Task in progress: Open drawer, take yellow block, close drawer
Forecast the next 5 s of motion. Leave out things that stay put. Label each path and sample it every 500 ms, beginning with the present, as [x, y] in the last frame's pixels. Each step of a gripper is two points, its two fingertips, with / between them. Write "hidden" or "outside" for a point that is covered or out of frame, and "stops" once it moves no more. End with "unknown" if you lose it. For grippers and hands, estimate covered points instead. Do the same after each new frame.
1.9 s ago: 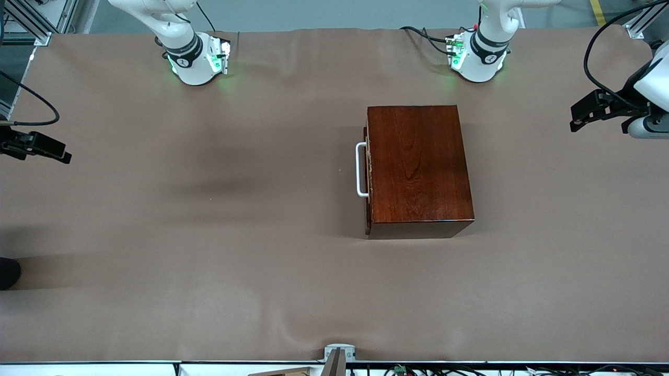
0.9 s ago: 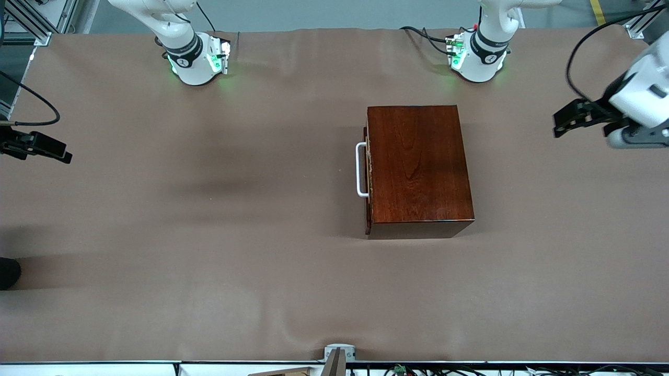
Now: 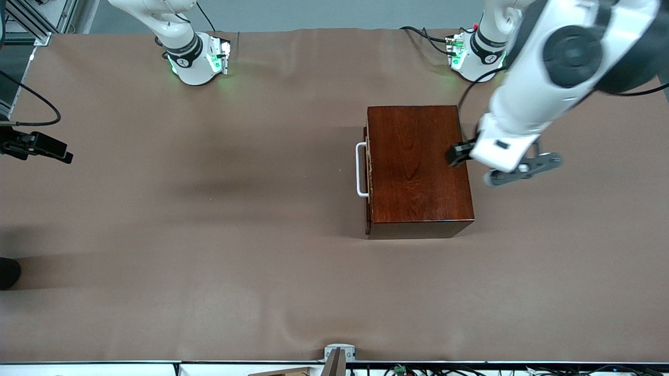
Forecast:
wooden drawer with white handle: [410, 172] [410, 172] [410, 172] [410, 172] [410, 172] [410, 172] [404, 172] [397, 172] [393, 172] [380, 173] [366, 173]
yellow block: hidden hidden hidden hidden hidden hidden hidden hidden [375, 194] [362, 195] [349, 195]
robot's left gripper: [455, 163]/[493, 151] [378, 176]/[413, 163] [319, 180]/[351, 172] [320, 178]/[350, 174] [328, 171]/[357, 169] [330, 169]/[358, 166] [322, 168]/[350, 164] [313, 170]/[342, 167] [313, 172]/[341, 169] [305, 173]/[334, 169] [286, 172]/[315, 171]

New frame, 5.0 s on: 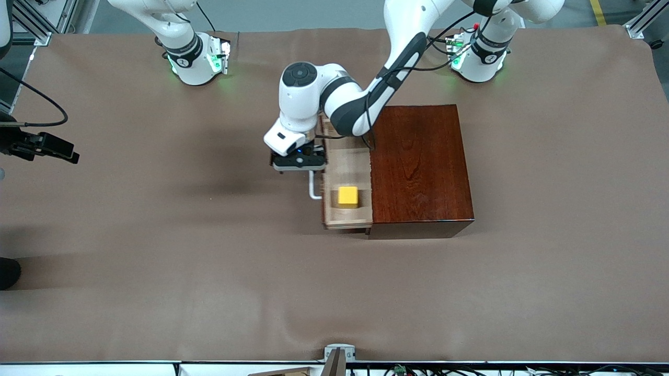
wooden drawer with white handle: [365, 173] [348, 173] stops
yellow block: [348, 195] [321, 196] [321, 196] [321, 196] [321, 196] [321, 196] [321, 196] [321, 196] [321, 196] [321, 194] [320, 189]
robot's left gripper: [282, 171]/[311, 171] [253, 165]/[284, 168] [256, 182]/[289, 181] [302, 204]/[336, 197] [376, 206]/[413, 200] [451, 200]/[489, 197] [523, 175]/[563, 177] [543, 157]/[585, 162] [548, 153]/[591, 156] [543, 157]/[585, 159] [543, 157]/[585, 159]
robot's right gripper: [35, 157]/[76, 159] [35, 157]/[76, 160] [35, 158]/[76, 160] [71, 159]/[112, 161] [196, 155]/[227, 173] [260, 165]/[270, 196] [311, 174]/[311, 206] [323, 172]/[325, 201] [319, 180]/[320, 209] [321, 180]/[322, 208] [322, 189]/[322, 206]

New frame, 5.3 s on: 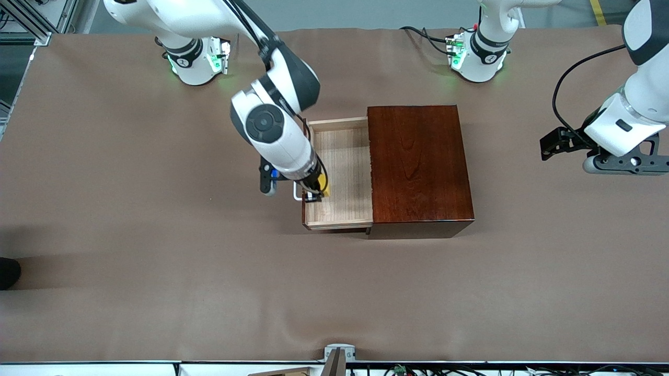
yellow block: [319, 185] [265, 178] [156, 211] [118, 228] [128, 233] [138, 234] stops
robot's left gripper: [544, 157]/[586, 159] [544, 158]/[587, 158] [522, 160]/[561, 153] [459, 171]/[494, 157] [384, 171]/[414, 152] [318, 173]/[342, 152] [291, 175]/[304, 150] [288, 184]/[289, 159] [289, 186]/[288, 160] [296, 184]/[298, 157] [298, 183]/[300, 156]
robot's right gripper: [319, 177]/[320, 195] [260, 169]/[267, 188] [136, 205]/[150, 216] [103, 227]/[119, 231] [121, 231]/[137, 233] [130, 232]/[146, 233] [132, 233]/[147, 234] [127, 236]/[147, 237] [89, 229]/[120, 230] [64, 187]/[99, 187] [56, 166]/[94, 167]

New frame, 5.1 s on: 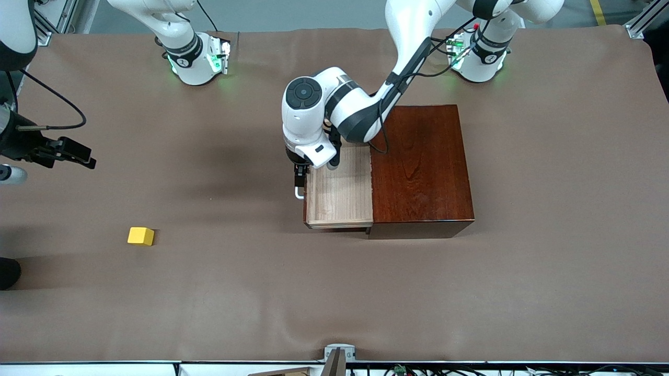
wooden drawer with white handle: [350, 173] [361, 173] [373, 173] [392, 172] [410, 172] stops
robot's left gripper: [299, 182]/[301, 155] [307, 182]/[310, 155] [324, 183]/[324, 156] [356, 187]/[353, 159] [369, 191]/[366, 163] [363, 187]/[363, 159] [362, 176]/[364, 145] [439, 216]/[440, 180] [518, 229]/[524, 191] [576, 196]/[592, 163] [589, 156]/[619, 134]

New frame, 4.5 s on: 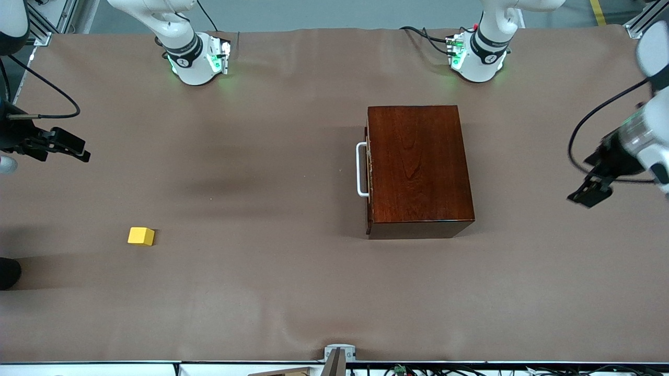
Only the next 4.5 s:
robot's left gripper: [573, 199]/[588, 165] [589, 158]/[618, 136] [573, 143]/[612, 131] [571, 130]/[616, 126] [572, 121]/[617, 123] [570, 133]/[615, 134] stops

